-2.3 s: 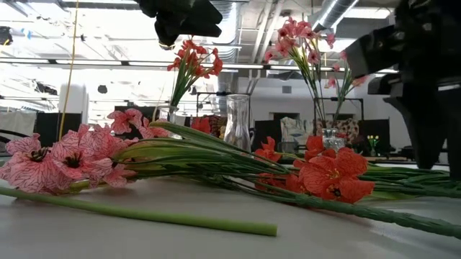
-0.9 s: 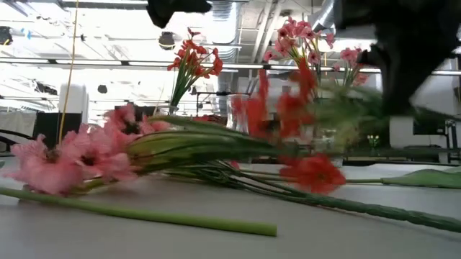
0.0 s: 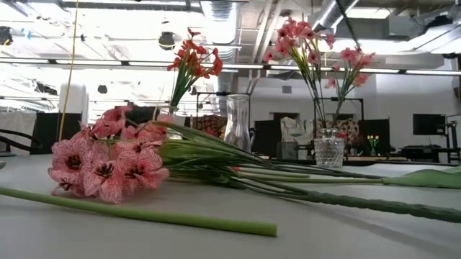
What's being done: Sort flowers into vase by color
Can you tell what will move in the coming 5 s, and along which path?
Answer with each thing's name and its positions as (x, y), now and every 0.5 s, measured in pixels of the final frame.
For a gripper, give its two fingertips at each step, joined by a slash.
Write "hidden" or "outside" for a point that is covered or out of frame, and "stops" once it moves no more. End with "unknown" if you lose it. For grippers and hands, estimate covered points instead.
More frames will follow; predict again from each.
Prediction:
red flower bunch: (347, 22) hidden hidden hidden hidden hidden (174, 30) (175, 32) (177, 33) (178, 41) (173, 60)
robot's left gripper: outside outside outside outside outside outside outside (174, 39)/(174, 39) (178, 62)/(178, 62) (179, 73)/(181, 73) (175, 82)/(181, 80)

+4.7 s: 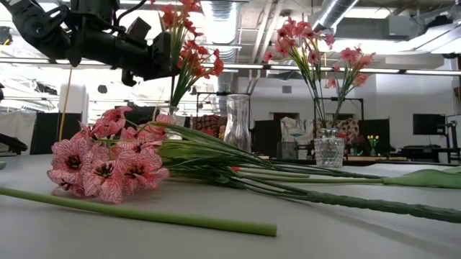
red flower bunch: (177, 45) (168, 64) (159, 74) stops
pink flower bunch: (158, 155) (158, 155) (158, 155) (158, 155) (158, 155) (158, 155) (158, 155) (158, 154) (159, 155) (166, 146) (197, 92)
robot's left gripper: (179, 74)/(181, 72) (168, 90)/(176, 89) (145, 85)/(152, 82) (134, 91)/(134, 82) (134, 86)/(134, 77) (135, 87)/(135, 77) (135, 89)/(136, 80) (135, 90)/(137, 80) (135, 90)/(136, 80) (135, 90)/(136, 80) (140, 81)/(142, 72)
robot's right gripper: outside outside outside outside/(283, 17) (306, 45)/(299, 59) (282, 110)/(272, 110) (287, 176)/(274, 168) (277, 173)/(268, 167) (270, 166)/(265, 163) (269, 166)/(269, 166) (265, 100)/(265, 100)

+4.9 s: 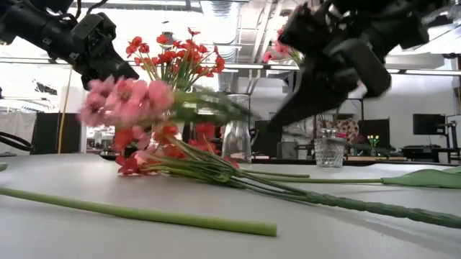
pink flower bunch: (175, 107) (287, 33) (349, 19) (359, 20) (352, 27) (338, 30) (330, 35) (328, 35) stops
robot's left gripper: (136, 88)/(138, 79) (150, 53)/(150, 41) (149, 51)/(148, 39) (150, 54)/(149, 43) (156, 70)/(157, 61) (170, 71)/(173, 61) (176, 77)/(179, 67) (178, 69)/(182, 58) (212, 12)/outside outside outside
robot's right gripper: (267, 124)/(267, 124) (266, 3)/(266, 4) outside outside outside (337, 26)/(337, 26) (329, 44)/(329, 44) (329, 44)/(329, 44) (330, 19)/(330, 19) (324, 12)/(324, 12) (324, 6)/(324, 6)

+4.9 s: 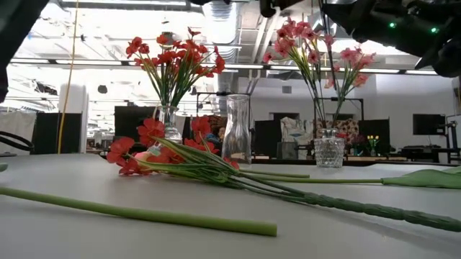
pink flower bunch: (327, 37) (327, 37) (321, 37) (322, 39) (322, 40) (325, 39) (336, 37) (342, 40) (339, 46) (343, 53) (344, 60)
robot's left gripper: outside outside outside (330, 6)/(330, 5) (330, 16)/(331, 15) (329, 13)/(333, 11) (315, 4)/outside (304, 17)/(309, 14) (307, 11)/(311, 7) (306, 7)/(309, 4) outside
robot's right gripper: (324, 7)/(324, 7) (324, 6)/(324, 6) (321, 10)/(321, 11) (317, 12)/(319, 21) (313, 23)/(314, 27) (315, 24)/(315, 24) (332, 18)/(332, 18) (340, 29)/(341, 30) (329, 57)/(329, 57) (325, 68)/(329, 69) (322, 87)/(333, 89)

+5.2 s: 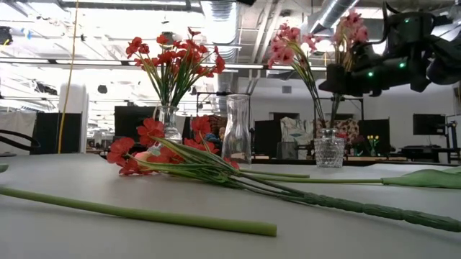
pink flower bunch: (344, 63) (334, 64) (334, 64) (336, 63) (335, 65) (335, 65) (335, 65) (336, 65) (337, 66) stops
robot's left gripper: (252, 3)/(254, 0) (193, 41)/(194, 37) (169, 47)/(168, 41) (171, 46)/(172, 41) (172, 46)/(172, 41) (172, 46)/(172, 41) (171, 46)/(171, 41) (167, 45)/(166, 38) (115, 13)/outside (28, 1)/outside (21, 59)/outside
robot's right gripper: (319, 86)/(330, 88) (318, 94)/(328, 96) (320, 92)/(328, 94) (327, 85)/(337, 87) (328, 87)/(339, 88) (339, 94)/(349, 94) (352, 93)/(359, 98) (368, 85)/(370, 96) (376, 62)/(371, 79) (363, 42)/(353, 65) (342, 62)/(333, 84)

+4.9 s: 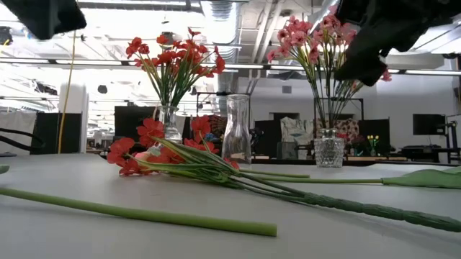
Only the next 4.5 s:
pink tulip with long green stem: (122, 212) (125, 210) (127, 209) (111, 160) (151, 52) (199, 22) (244, 16) (289, 10) (330, 14) (325, 33)
robot's left gripper: (41, 36)/outside outside outside outside (115, 62)/(115, 62) (209, 16)/(209, 16) (263, 9)/(263, 9) (269, 15)/(269, 15) (274, 4)/(273, 8) outside
robot's right gripper: (344, 55)/(334, 77) (338, 68)/(330, 89) (330, 53)/(322, 77) (323, 42)/(315, 68) outside/(289, 28) outside/(287, 17) outside/(292, 11) outside/(297, 4) outside (285, 12)/(285, 13)

